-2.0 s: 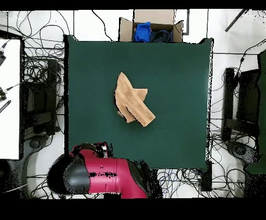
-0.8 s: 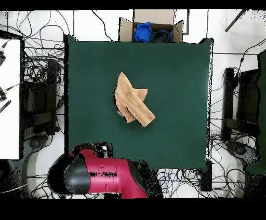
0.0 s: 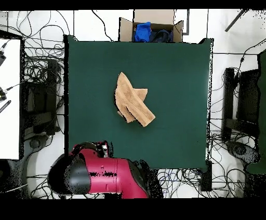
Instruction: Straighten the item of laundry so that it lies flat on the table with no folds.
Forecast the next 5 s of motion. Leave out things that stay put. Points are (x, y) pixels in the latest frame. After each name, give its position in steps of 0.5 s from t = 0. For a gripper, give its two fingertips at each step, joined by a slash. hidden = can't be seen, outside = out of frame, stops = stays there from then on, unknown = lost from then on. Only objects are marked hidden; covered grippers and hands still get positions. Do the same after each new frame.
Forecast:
gripper: (92, 142)/(102, 141) (106, 138)/(116, 137) (131, 135)/(140, 137) (130, 134)/(139, 135) (128, 133)/(137, 133) (127, 134)/(135, 134) (113, 147)/(123, 146) (104, 154)/(114, 153) (120, 144)/(130, 144) (126, 141)/(136, 141) (129, 144)/(138, 143)

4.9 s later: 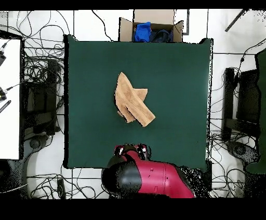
gripper: (128, 144)/(137, 143) (131, 143)/(139, 142) (132, 147)/(140, 146) (130, 150)/(138, 149) (131, 145)/(138, 144) (133, 135)/(141, 134) (138, 128)/(145, 127) (140, 124)/(147, 123) (139, 126)/(147, 125) (143, 127)/(150, 126) (147, 124)/(154, 123)

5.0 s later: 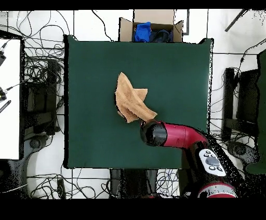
gripper: (147, 124)/(154, 123) (149, 121)/(157, 120) (149, 119)/(157, 118) (145, 119)/(153, 118) (138, 119)/(146, 118) (135, 119)/(142, 119) (135, 120)/(142, 119) (137, 118)/(144, 118) (141, 118)/(141, 118) stops

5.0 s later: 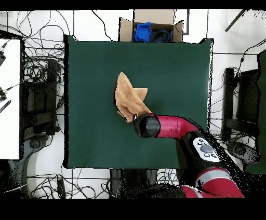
tan towel: (133, 102) (133, 100) (140, 100) (149, 105) (159, 112) (172, 120) (183, 115) (192, 110) (181, 112) (183, 104) (177, 102)
gripper: (141, 116)/(141, 116) (145, 111)/(145, 111) (151, 110)/(151, 110) (156, 115)/(156, 115) (170, 129)/(170, 129) (183, 133)/(183, 133) (195, 127)/(195, 127) (204, 121)/(204, 121) (196, 120)/(196, 120) (196, 111)/(196, 111) (189, 109)/(189, 109)

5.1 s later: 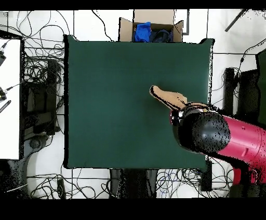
tan towel: (175, 101) (172, 112) (184, 103) (181, 100) (175, 89) (171, 89) (170, 86) (168, 88) (165, 93) (164, 99) (164, 110)
gripper: (187, 111)/(187, 111) (193, 123)/(193, 123) (203, 117)/(203, 117) (201, 109)/(201, 109) (194, 95)/(194, 95) (190, 94)/(190, 94) (183, 93)/(183, 93) (178, 98)/(178, 98) (172, 106)/(172, 106) (174, 115)/(174, 115) (173, 127)/(173, 127)

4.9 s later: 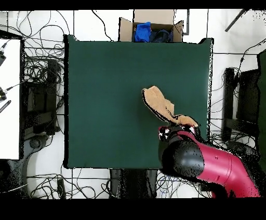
tan towel: (165, 109) (162, 113) (154, 115) (148, 119) (145, 123) (143, 124) (142, 126) (138, 132) (136, 135) (134, 137) (133, 137)
gripper: (174, 123)/(174, 123) (167, 131)/(167, 131) (153, 134)/(153, 134) (143, 144)/(143, 144) (138, 147)/(138, 147) (133, 143)/(133, 143) (127, 150)/(127, 150) (120, 157)/(120, 157) (117, 161)/(117, 161) (113, 164)/(121, 163) (115, 162)/(123, 161)

